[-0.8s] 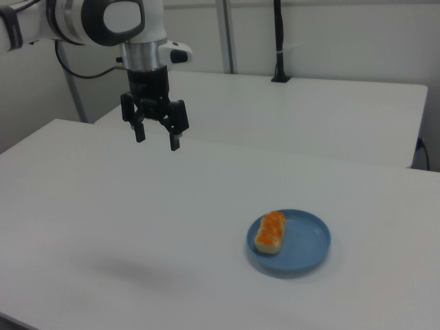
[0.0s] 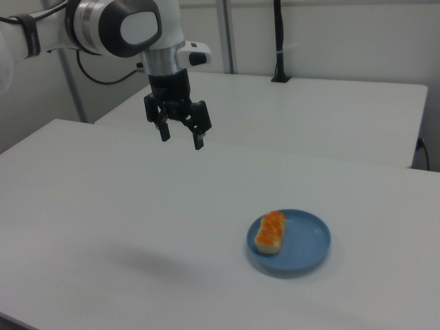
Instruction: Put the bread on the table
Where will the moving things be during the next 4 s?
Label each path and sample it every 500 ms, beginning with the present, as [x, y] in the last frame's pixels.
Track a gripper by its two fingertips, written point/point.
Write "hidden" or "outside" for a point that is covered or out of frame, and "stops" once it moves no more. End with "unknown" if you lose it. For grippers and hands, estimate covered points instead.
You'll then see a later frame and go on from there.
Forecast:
golden bread roll: [270, 232] [270, 232] [270, 232] [270, 232] [256, 225] [229, 210] [205, 218] [182, 235] [158, 252]
gripper: [199, 147]/[168, 140] [245, 169]/[215, 161] [286, 209]/[255, 201] [291, 234]/[260, 227] [282, 235]/[266, 231] [254, 211]/[244, 208] [171, 228]/[160, 226] [168, 243]/[143, 237] [171, 227]/[141, 220]

